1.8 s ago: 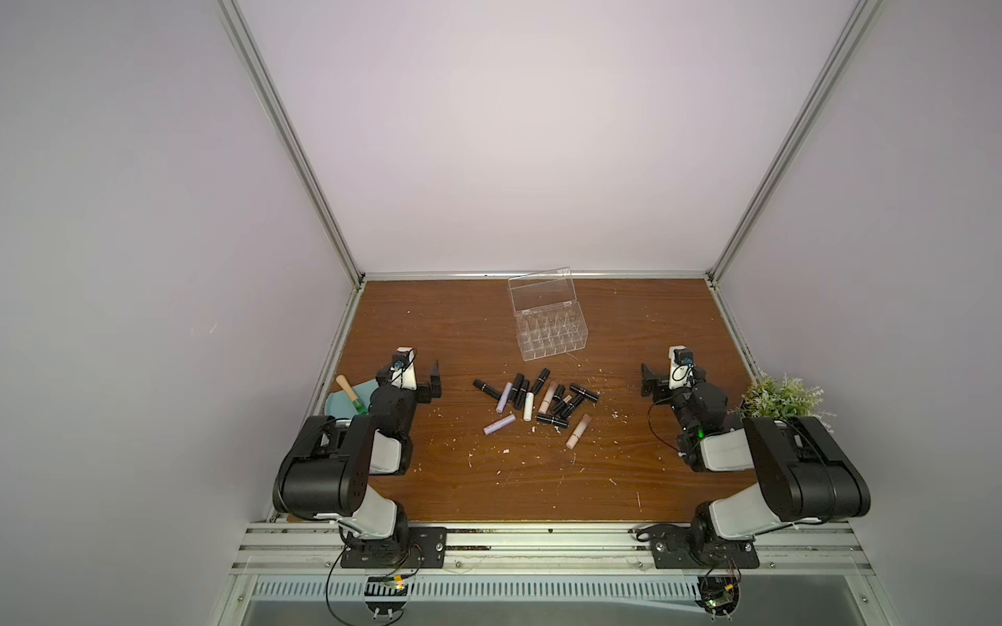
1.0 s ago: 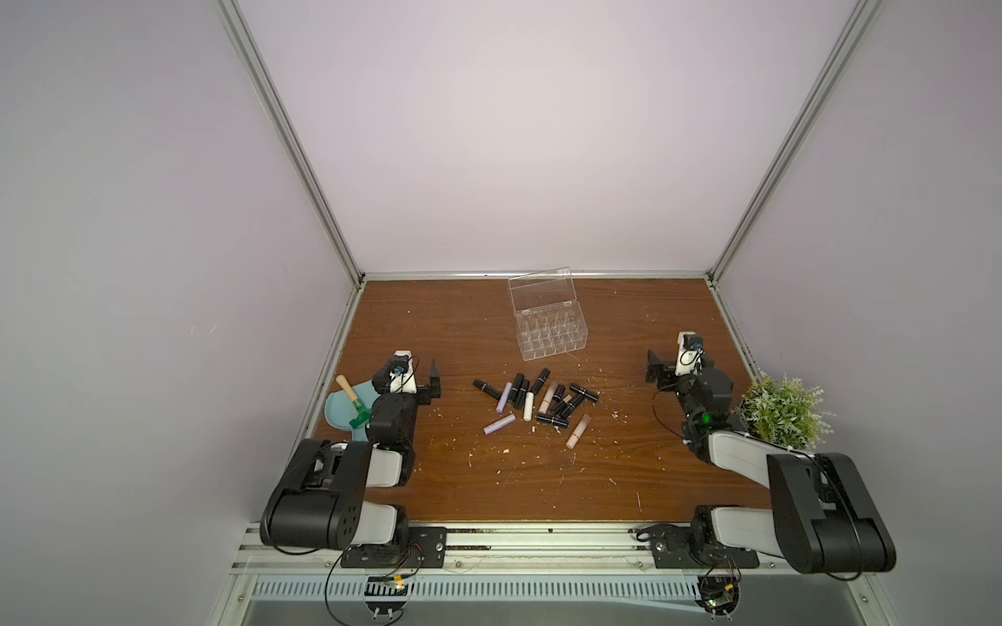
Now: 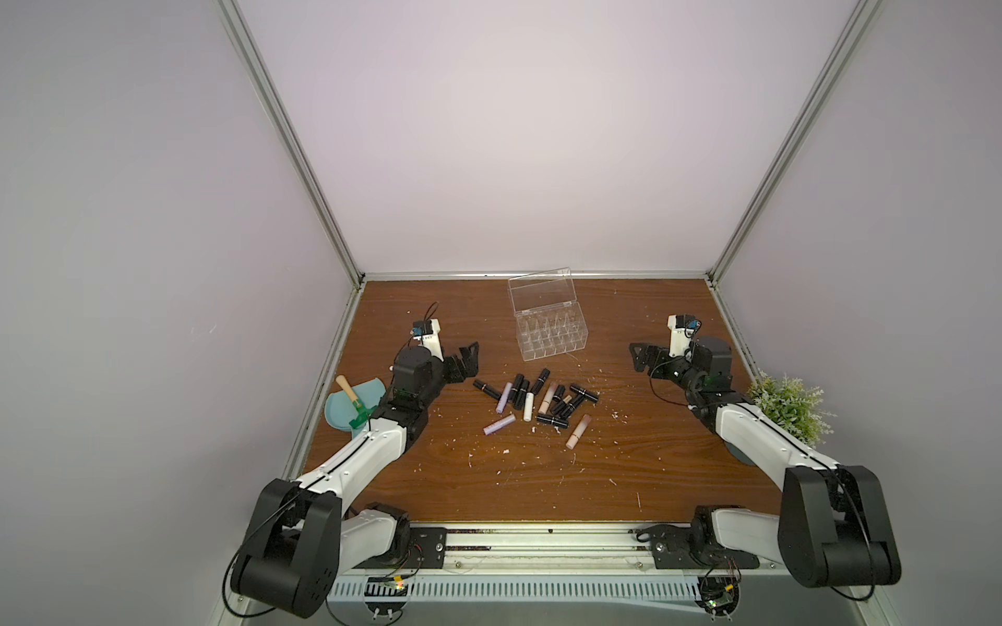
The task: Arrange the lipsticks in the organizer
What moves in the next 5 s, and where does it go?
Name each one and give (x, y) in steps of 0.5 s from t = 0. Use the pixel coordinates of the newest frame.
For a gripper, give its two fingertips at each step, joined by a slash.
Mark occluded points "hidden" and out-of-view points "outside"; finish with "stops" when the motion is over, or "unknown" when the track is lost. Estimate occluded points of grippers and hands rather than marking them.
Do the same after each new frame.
robot's left gripper: (447, 349)/(478, 344) (465, 385)/(497, 379) (471, 395)/(501, 389) (472, 396)/(499, 390) (471, 390)/(497, 385) (477, 370)/(503, 363) (482, 378)/(509, 372) (477, 382)/(509, 369) (479, 388)/(507, 375) (480, 387)/(496, 381) (481, 386)/(496, 381)

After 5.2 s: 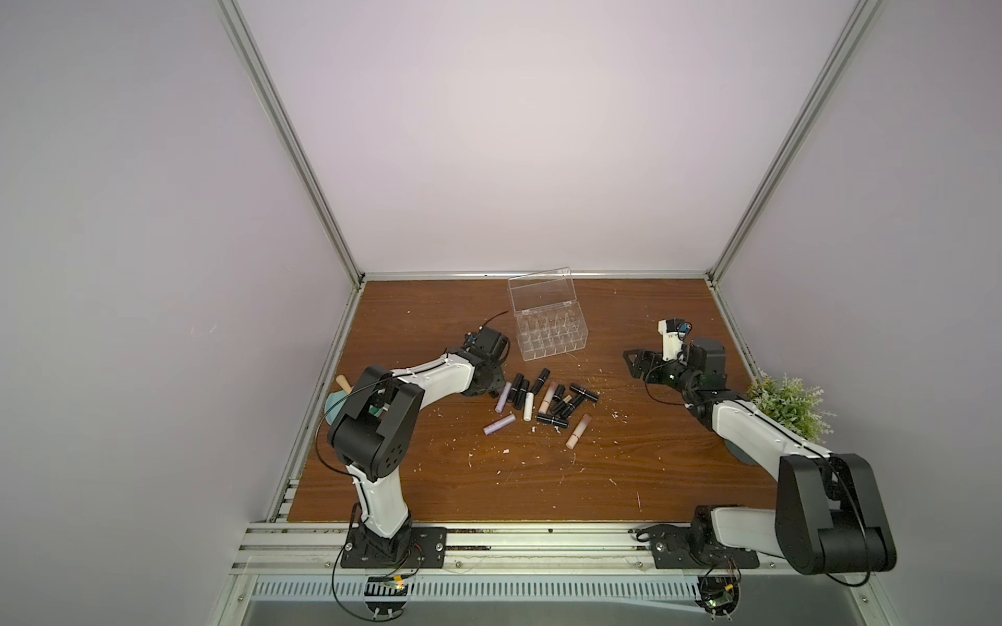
black lipstick: (487, 388) (489, 386) (508, 355) (542, 351) (559, 357) (559, 357) (559, 358) (559, 358) (558, 353) (554, 332) (527, 330)
robot's left gripper: (483, 386)/(495, 381) (486, 383)/(492, 381) (502, 354)/(508, 354) (550, 340)/(556, 342) (563, 353)/(566, 355) (565, 353)/(567, 355) (564, 355)/(566, 357) (561, 351)/(565, 356) (546, 344)/(556, 349) (516, 329)/(536, 335) (501, 330)/(524, 335)
robot's right gripper: (624, 354)/(647, 356) (624, 354)/(647, 356) (616, 355)/(637, 356) (600, 346)/(603, 342) (581, 345)/(579, 340) (572, 348)/(571, 344) (567, 347)/(566, 344) (566, 345)/(566, 344) (565, 338)/(565, 337) (560, 320)/(563, 320) (526, 314)/(531, 312)

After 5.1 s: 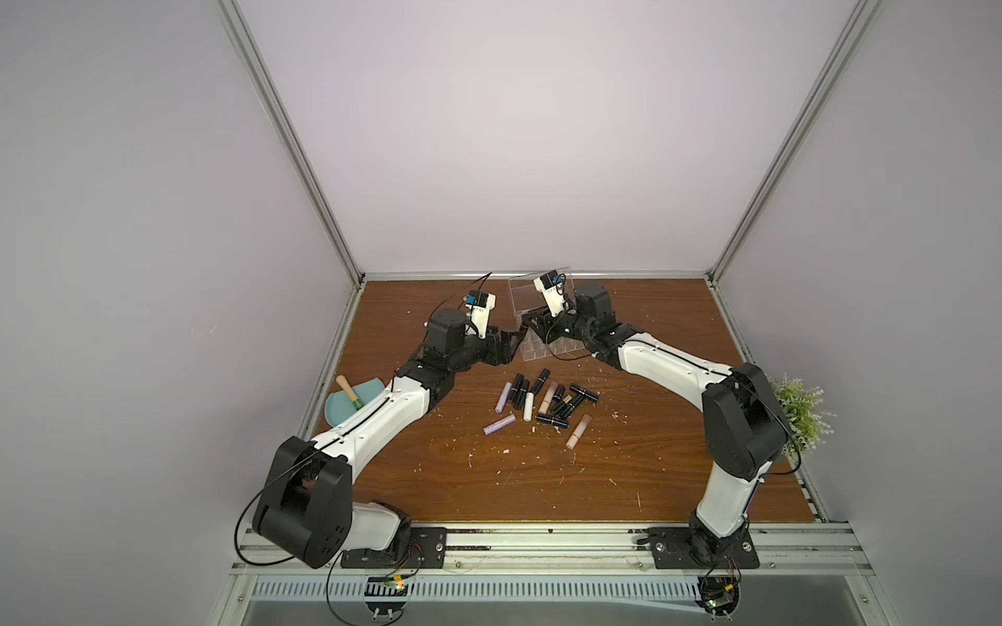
robot's left gripper: (499, 330)/(523, 335) (491, 325)/(516, 331) (489, 326)/(514, 331) (489, 324)/(514, 330) (489, 324)/(514, 330) (489, 323)/(514, 329) (489, 323)/(514, 329) (488, 328)/(512, 332) (491, 365)/(512, 368) (486, 389)/(506, 392) (487, 403)/(506, 406)
robot's right gripper: (524, 315)/(529, 313) (528, 310)/(534, 308) (526, 312)/(531, 310) (521, 313)/(526, 310) (521, 308)/(526, 306) (521, 310)/(526, 307) (518, 312)/(528, 307) (525, 319)/(538, 312) (564, 310)/(579, 304) (568, 326)/(583, 320) (569, 326)/(583, 320)

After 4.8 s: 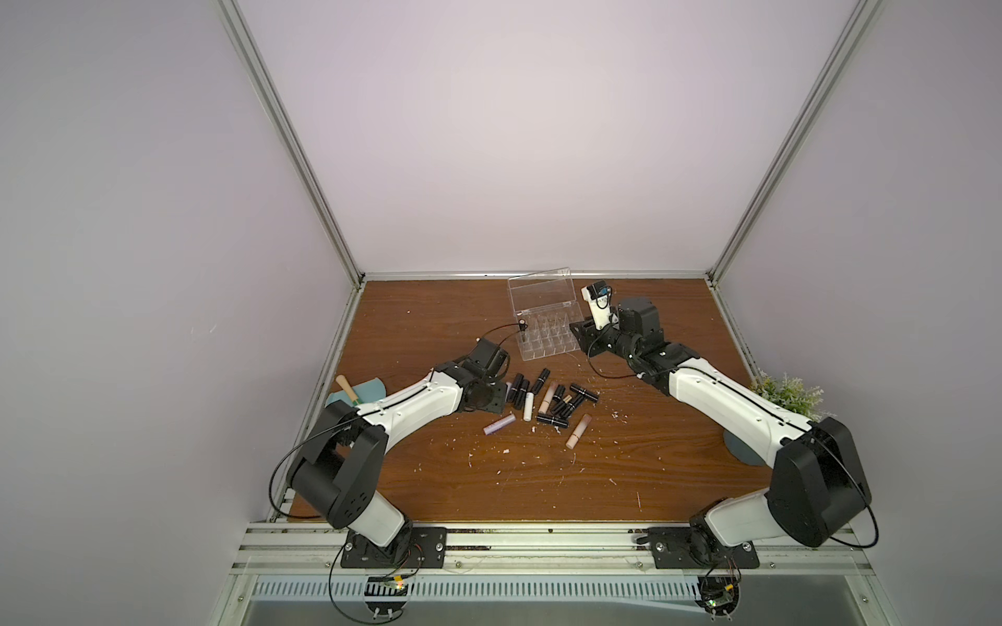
lavender lipstick: (504, 398) hidden hidden hidden hidden hidden (515, 344) (540, 349) (545, 356) (545, 356) (541, 347)
robot's left gripper: (484, 398)/(503, 400) (489, 404)/(506, 407) (487, 405)/(503, 408) (492, 394)/(507, 397) (492, 396)/(502, 398) (492, 395)/(498, 397) (506, 359)/(511, 360) (536, 359)/(540, 360) (543, 360)/(546, 362) (542, 360)/(547, 363) (523, 347)/(544, 356)
robot's right gripper: (569, 325)/(584, 320) (569, 326)/(584, 320) (571, 325)/(585, 319) (571, 325)/(585, 319) (571, 325)/(586, 319) (571, 325)/(586, 319) (569, 326)/(582, 321) (559, 334)/(559, 330) (552, 346)/(549, 341) (550, 345)/(549, 344) (548, 333)/(547, 331)

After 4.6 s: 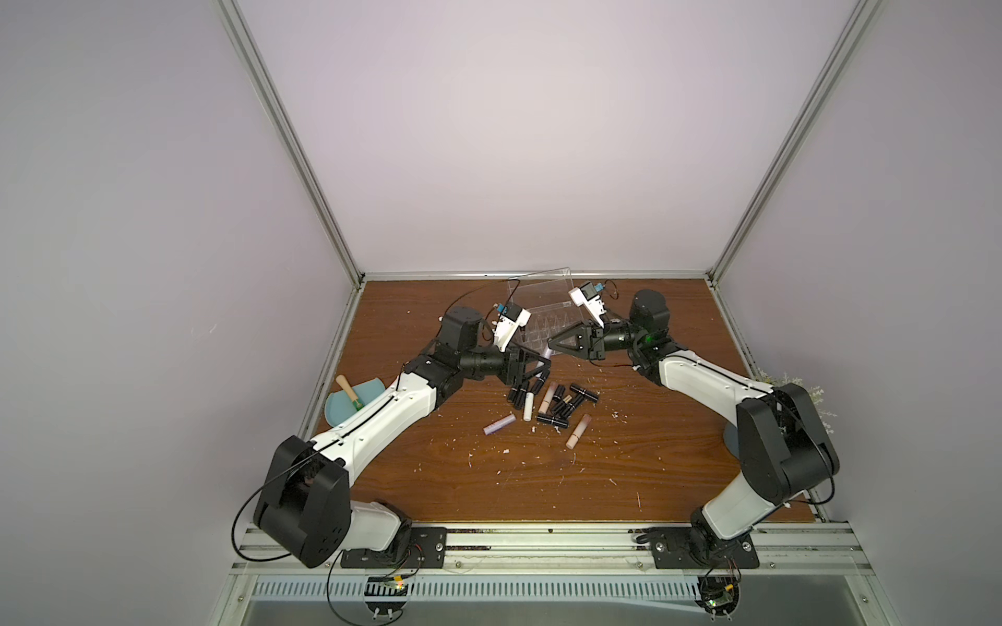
lavender lipstick: (545, 355) (541, 344) (536, 334) (535, 329) stops
robot's left gripper: (539, 358)/(549, 364) (515, 342)/(538, 352) (489, 358)/(515, 365) (488, 355)/(514, 362) (488, 355)/(514, 362) (488, 355)/(514, 361) (489, 355)/(514, 362) (502, 360)/(526, 366) (488, 403)/(513, 409) (483, 422)/(508, 429) (485, 430)/(503, 437)
robot's right gripper: (550, 345)/(549, 344) (547, 322)/(547, 320) (534, 325)/(537, 322) (534, 317)/(539, 315) (530, 309)/(535, 307) (527, 310)/(532, 307) (527, 310)/(535, 306) (531, 316)/(543, 310) (552, 300)/(566, 294) stops

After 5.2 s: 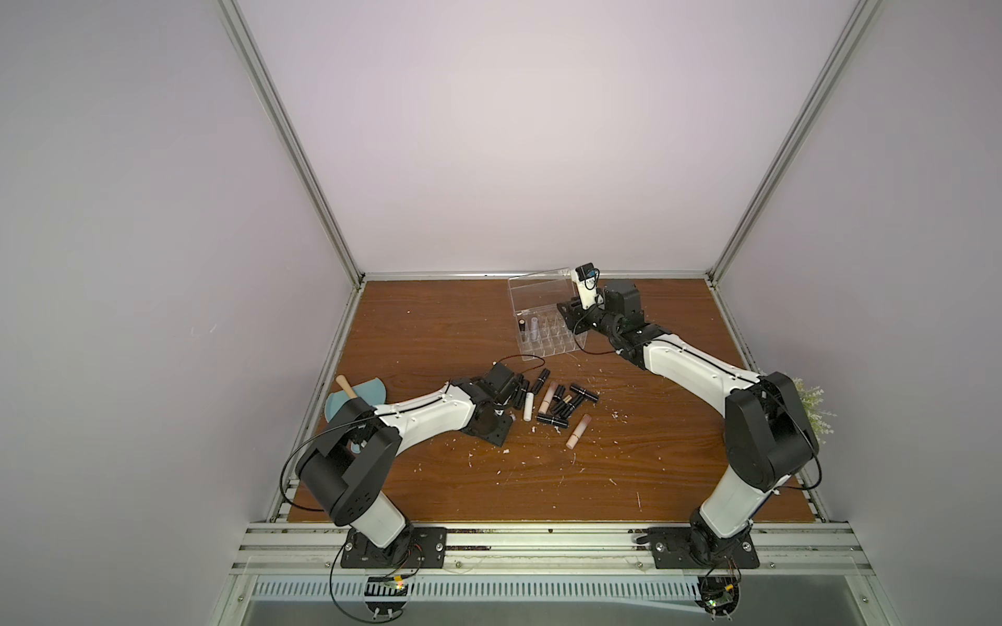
lavender lipstick: hidden hidden hidden hidden (522, 364) (532, 337) (544, 338) (546, 333) (545, 332) (544, 334) (538, 327)
robot's left gripper: (486, 429)/(504, 436) (489, 427)/(506, 434) (493, 427)/(504, 431) (495, 422)/(502, 425) (517, 367)/(522, 369) (527, 348)/(531, 349) (540, 348)/(543, 349) (542, 344)/(545, 345) (539, 342)/(542, 343) (539, 343)/(542, 344) (532, 342)/(547, 349)
robot's right gripper: (558, 304)/(571, 299) (559, 304)/(572, 299) (561, 304)/(575, 300) (563, 305)/(576, 300) (562, 306)/(574, 301) (569, 304)/(575, 302) (572, 308)/(569, 307) (565, 313)/(559, 317) (557, 322)/(551, 321) (549, 327)/(545, 327) (546, 326)/(544, 325)

